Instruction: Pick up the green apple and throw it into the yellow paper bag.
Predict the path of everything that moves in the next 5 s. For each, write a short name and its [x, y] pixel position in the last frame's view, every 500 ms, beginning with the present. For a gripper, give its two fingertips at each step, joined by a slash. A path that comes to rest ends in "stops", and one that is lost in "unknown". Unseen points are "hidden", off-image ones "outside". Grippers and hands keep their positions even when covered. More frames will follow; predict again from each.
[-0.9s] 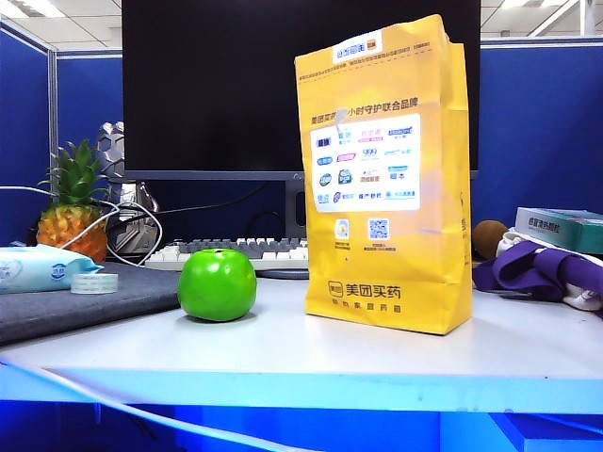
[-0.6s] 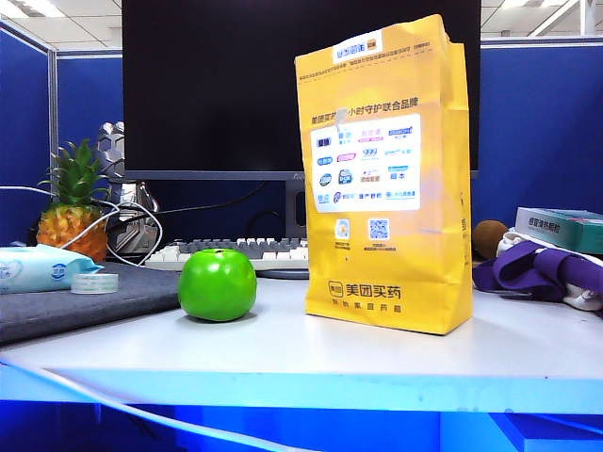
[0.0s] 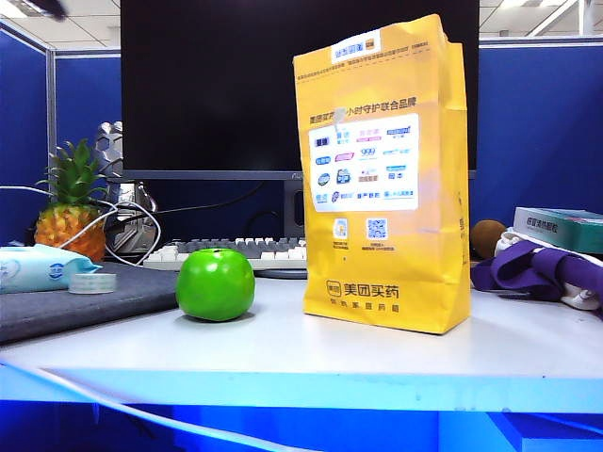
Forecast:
green apple: [217, 284] [217, 284] [217, 284] [217, 284] [217, 285] [234, 287] [248, 285] [240, 247] [198, 123] hidden hidden
robot's left gripper: [4, 35]/[60, 9] [108, 108]/[144, 95] [196, 193]/[227, 191] [202, 225]/[237, 232] [200, 258]/[235, 264] [212, 281]/[248, 287] [228, 293]/[257, 299] [239, 279]/[267, 280] [174, 128]/[197, 131] outside outside
robot's right gripper: outside outside outside/[511, 5] outside outside/[517, 53] outside/[513, 65] outside/[507, 63] outside/[498, 57] outside/[481, 17] outside outside

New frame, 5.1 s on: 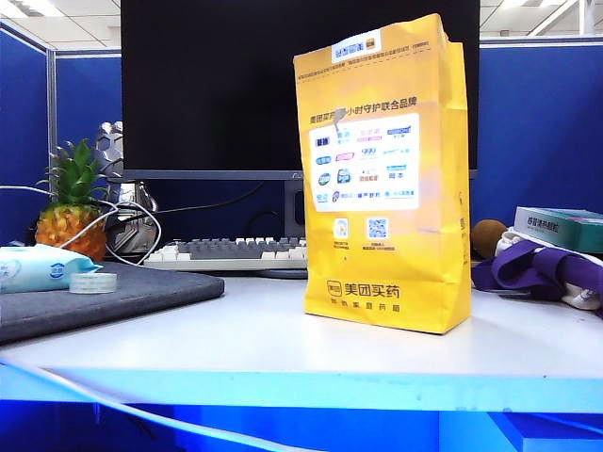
robot's right gripper: outside outside outside outside outside outside [601, 10]/outside outside outside outside outside

